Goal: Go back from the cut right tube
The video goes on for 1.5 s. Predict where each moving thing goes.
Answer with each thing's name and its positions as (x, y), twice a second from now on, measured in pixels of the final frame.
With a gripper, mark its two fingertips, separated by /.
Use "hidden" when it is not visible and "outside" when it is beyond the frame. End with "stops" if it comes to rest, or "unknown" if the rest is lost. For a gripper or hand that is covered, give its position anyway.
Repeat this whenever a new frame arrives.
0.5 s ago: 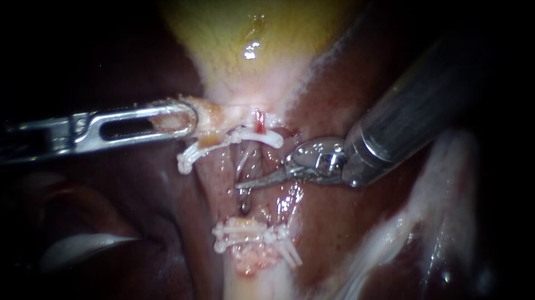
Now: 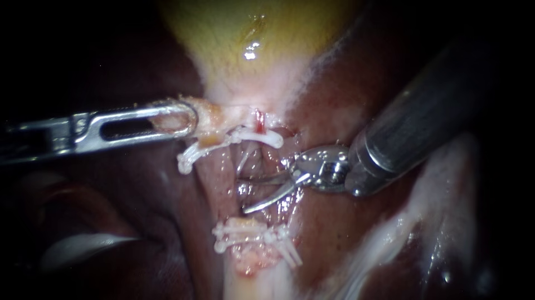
right gripper: (239, 179)/(244, 212) (255, 178)/(260, 216) (279, 172)/(283, 214) (312, 157)/(317, 203)

